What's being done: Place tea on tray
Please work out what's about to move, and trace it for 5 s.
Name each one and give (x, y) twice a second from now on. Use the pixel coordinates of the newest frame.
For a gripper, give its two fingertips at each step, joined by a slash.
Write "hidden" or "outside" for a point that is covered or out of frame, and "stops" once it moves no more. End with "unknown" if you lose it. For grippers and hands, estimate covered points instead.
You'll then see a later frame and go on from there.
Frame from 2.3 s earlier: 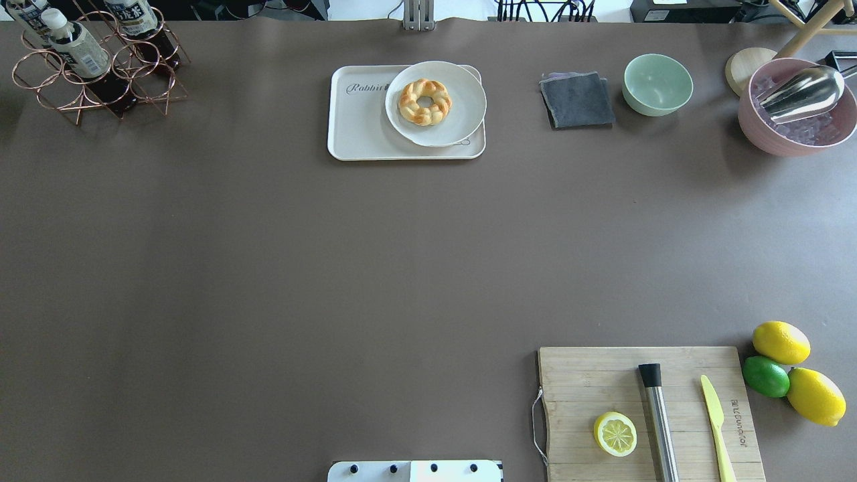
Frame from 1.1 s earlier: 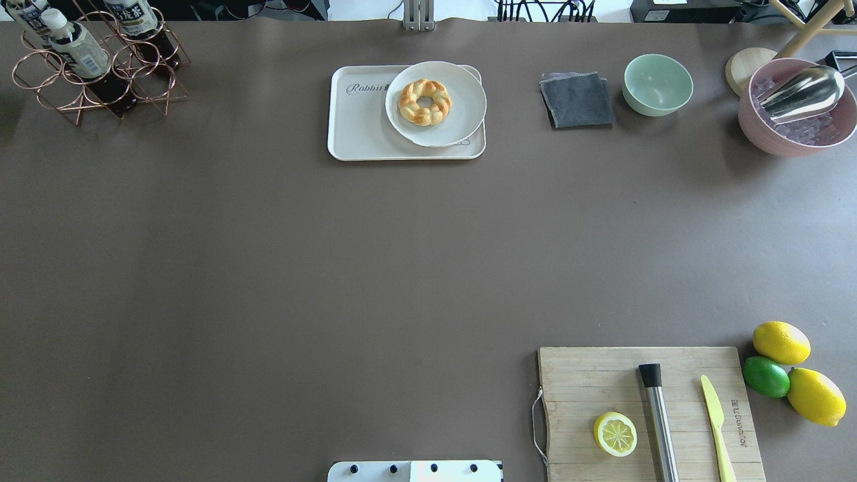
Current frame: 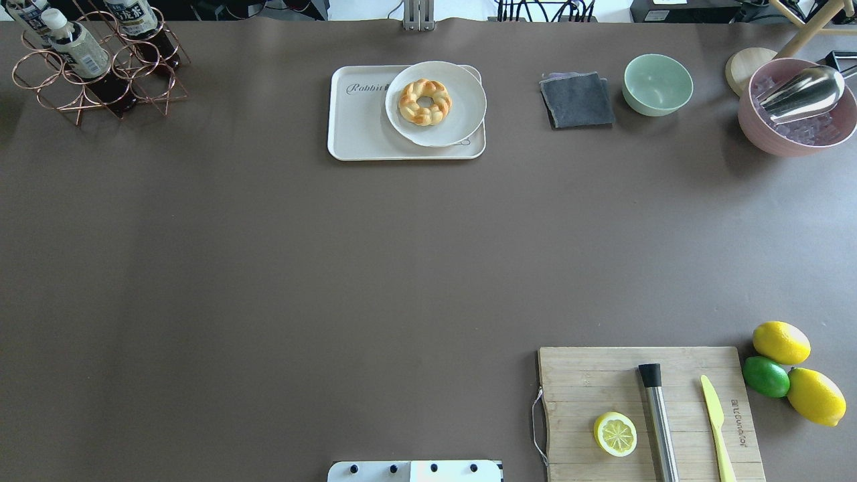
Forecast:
left gripper: outside outside outside outside outside outside (31, 33)/(47, 7) (36, 34)/(54, 8) (41, 35)/(61, 10) (49, 35)/(68, 17) (52, 33)/(68, 20)
right gripper: outside outside outside (845, 127)/(840, 118) (839, 129)/(834, 120) (833, 132)/(827, 123) (828, 134)/(823, 125) stops

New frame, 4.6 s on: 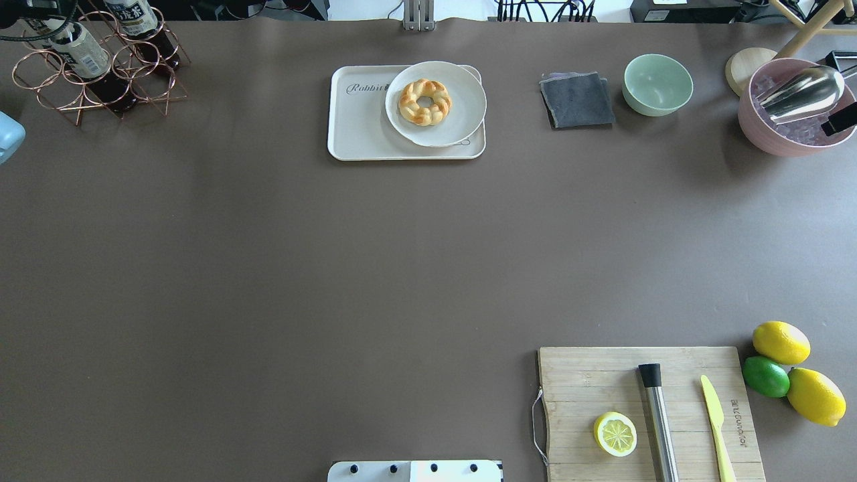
tea bottle with white cap: (90, 63) (90, 63) (82, 53) (56, 22) (28, 2) (147, 72) (267, 142) (375, 206) (384, 220) (393, 234) (398, 241)
left gripper: (52, 33)/(68, 19) (52, 33)/(68, 20) (47, 27)/(63, 13) outside outside outside outside (367, 193)/(375, 172) (379, 213)/(388, 191) (391, 232)/(401, 209) (347, 218)/(356, 199)
right gripper: (826, 135)/(821, 126) (826, 135)/(821, 126) (826, 135)/(821, 126) (826, 135)/(821, 126) (825, 135)/(820, 125) (776, 118)/(770, 109) (727, 102)/(721, 93) (682, 87)/(675, 79) (674, 87)/(668, 78) (666, 87)/(660, 78) (631, 89)/(626, 79)

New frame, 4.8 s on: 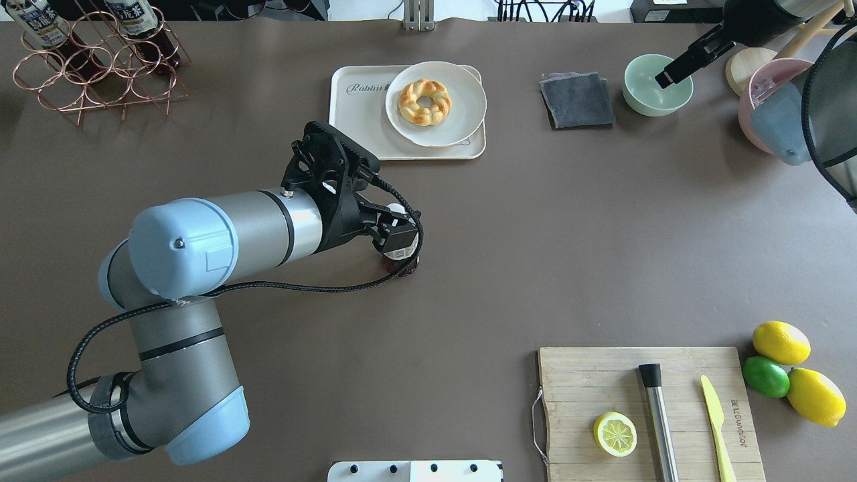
tea bottle with white cap: (398, 241) (398, 241) (398, 241) (398, 241) (398, 241) (398, 241) (397, 240) (394, 231) (380, 178) (368, 124) (351, 83)
left gripper: (398, 242)/(408, 220) (286, 189)/(291, 174) (220, 158)/(222, 147) outside outside outside outside outside outside outside outside
right gripper: (662, 87)/(656, 78) (595, 91)/(589, 81) (524, 121)/(518, 107) (446, 186)/(443, 165) (371, 251)/(370, 222) (375, 261)/(378, 223) (383, 259)/(383, 225) (381, 243)/(381, 216) (365, 181)/(367, 154) (342, 112)/(351, 89) (319, 58)/(334, 41)

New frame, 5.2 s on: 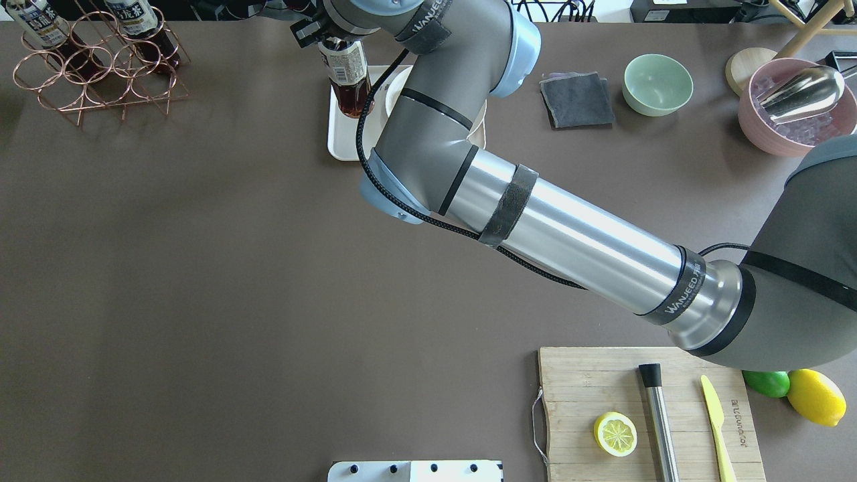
tea bottle with white cap: (345, 70) (349, 78) (352, 86) (351, 95) stops
right gripper: (313, 42)/(329, 25) (317, 50)/(334, 34) (320, 58)/(338, 43) (319, 69)/(337, 52) (316, 71)/(336, 54) (290, 57)/(317, 36) (351, 25)/(367, 9) (482, 29)/(501, 12) (639, 56)/(648, 32) outside outside

